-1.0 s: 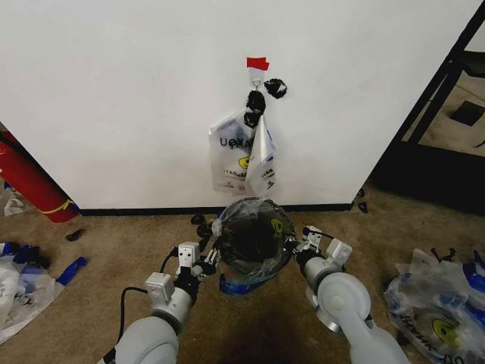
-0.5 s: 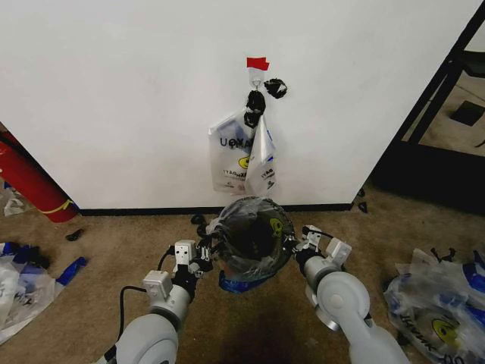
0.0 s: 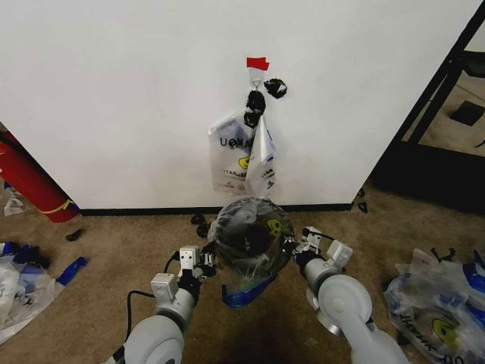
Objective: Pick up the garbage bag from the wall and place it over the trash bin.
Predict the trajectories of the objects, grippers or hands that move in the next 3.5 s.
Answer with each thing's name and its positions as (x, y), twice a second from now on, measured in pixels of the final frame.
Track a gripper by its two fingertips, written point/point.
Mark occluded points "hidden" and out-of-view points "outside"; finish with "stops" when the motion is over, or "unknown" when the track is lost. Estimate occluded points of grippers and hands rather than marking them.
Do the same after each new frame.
translucent smiley garbage bag with blue handles: (251, 247) (252, 247) (251, 248) (241, 251) stops
black round trash bin: (253, 240) (254, 240) (252, 241) (241, 245) stops
robot's left gripper: (212, 242)/(212, 242) (197, 237)/(210, 238) (160, 225)/(193, 222) (151, 240)/(185, 235) (150, 241)/(185, 234) (145, 230)/(182, 227) (153, 227)/(190, 226) (151, 228)/(189, 226)
robot's right gripper: (283, 233)/(283, 233) (285, 234)/(284, 234) (284, 236)/(284, 236) (279, 240)/(273, 236) (289, 243)/(270, 234) (308, 218)/(282, 213) (384, 232)/(341, 234) (412, 242)/(365, 238)

